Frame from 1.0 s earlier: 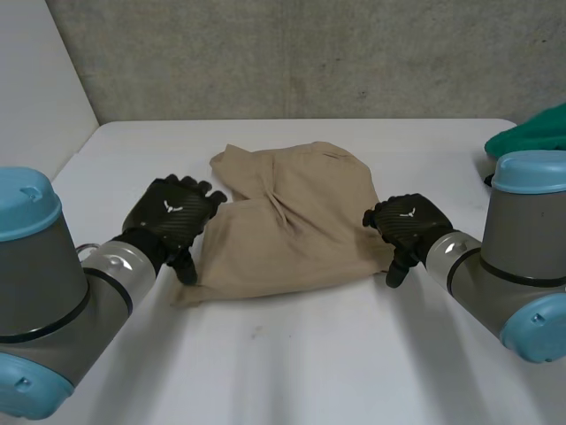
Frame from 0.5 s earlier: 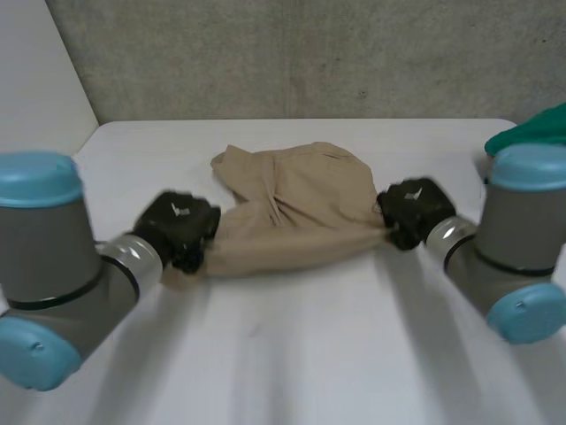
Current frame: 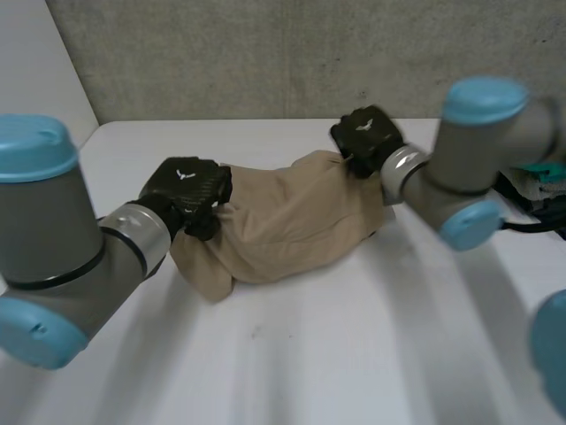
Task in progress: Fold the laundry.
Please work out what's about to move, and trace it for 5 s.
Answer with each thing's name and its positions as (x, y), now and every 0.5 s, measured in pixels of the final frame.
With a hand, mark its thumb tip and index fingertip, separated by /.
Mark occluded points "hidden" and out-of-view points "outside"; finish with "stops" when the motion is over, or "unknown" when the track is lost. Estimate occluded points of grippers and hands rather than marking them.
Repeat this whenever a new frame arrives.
khaki shorts: (279, 222) (280, 221) (276, 183) (272, 144) (284, 180) (280, 175) (283, 211) (291, 276) (296, 312) (294, 307) (303, 293)
left black-gloved robot hand: (206, 234)/(222, 201) (209, 220)/(222, 189) (177, 138)/(186, 113) (146, 56)/(150, 37) (177, 94)/(182, 68) (193, 163)/(205, 139) (207, 203)/(230, 174) (220, 224)/(257, 184) (215, 248)/(258, 198) (183, 277)/(221, 218) (183, 350)/(220, 285)
right black-gloved robot hand: (359, 173)/(345, 158) (383, 183)/(357, 111) (412, 123)/(394, 69) (441, 63)/(432, 27) (417, 105)/(404, 80) (401, 158)/(386, 136) (410, 227)/(389, 206) (436, 308)/(406, 286) (449, 354)/(414, 331) (442, 347)/(410, 323) (443, 315)/(415, 289)

